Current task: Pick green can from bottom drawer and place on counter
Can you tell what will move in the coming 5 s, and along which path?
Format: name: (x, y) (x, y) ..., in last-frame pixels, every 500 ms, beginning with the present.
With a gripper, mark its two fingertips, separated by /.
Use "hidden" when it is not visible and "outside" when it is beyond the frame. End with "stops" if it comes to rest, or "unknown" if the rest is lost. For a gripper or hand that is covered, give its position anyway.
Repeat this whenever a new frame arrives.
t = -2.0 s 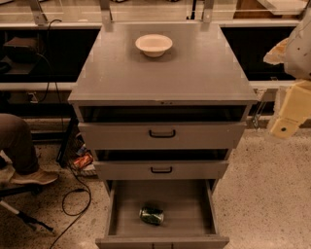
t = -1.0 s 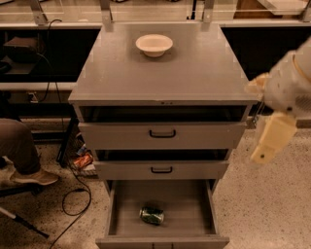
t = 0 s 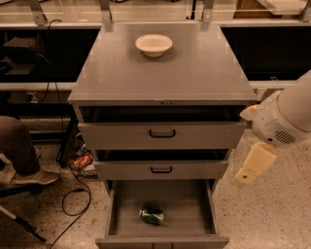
robot gripper: (239, 182)/(241, 115) (220, 194)/(230, 134) (200, 206)/(220, 153) (186, 215)/(211, 167) (183, 218)/(206, 170) (177, 226)/(198, 180) (172, 230)/(193, 188) (170, 228)/(191, 188) (166, 225)/(186, 189) (161, 227)/(179, 194) (158, 228)/(175, 196)

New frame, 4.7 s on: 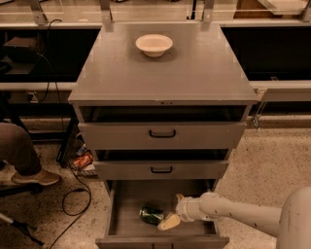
green can: (152, 215) (152, 215) (152, 215) (152, 215) (152, 215) (152, 215) (151, 216) (151, 217) (154, 215) (158, 211) (159, 210)
robot gripper: (159, 228)/(177, 196) (157, 228)/(173, 196) (155, 229)/(170, 196) (151, 229)/(163, 196) (149, 229)/(160, 196) (148, 228)/(159, 196) (146, 225)/(155, 201) (146, 222)/(151, 206) (150, 221)/(154, 206) (154, 217)/(158, 203) (156, 216)/(160, 202)

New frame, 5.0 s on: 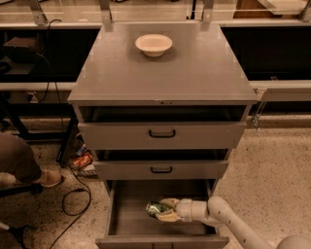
green can: (159, 210) (167, 204) (173, 199) (178, 194) (190, 189) (205, 173) (212, 164) (217, 155) (225, 138) (231, 124) (234, 119)
robot gripper: (156, 216)/(160, 202) (164, 211)/(169, 196) (170, 207)/(175, 191) (175, 203)/(179, 186) (185, 197)/(190, 180) (200, 182)/(207, 164) (207, 174)/(214, 155) (212, 165)/(218, 145) (220, 149)/(227, 127) (225, 136)/(233, 113) (227, 131)/(235, 109)

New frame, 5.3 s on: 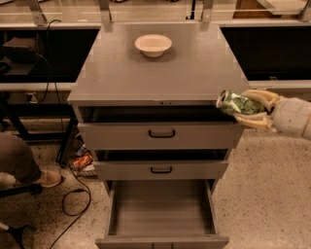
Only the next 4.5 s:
green can: (241, 105) (246, 80) (241, 66) (223, 64) (212, 65) (203, 67) (195, 69) (192, 67) (192, 65) (191, 65)
robot gripper: (234, 116)/(242, 93) (240, 91)/(247, 67) (235, 76)/(239, 51) (220, 73)/(223, 49) (208, 72)/(211, 50) (199, 73)/(202, 53) (191, 73)/(194, 56) (188, 71)/(192, 54) (188, 69)/(192, 53) (189, 75)/(196, 48)

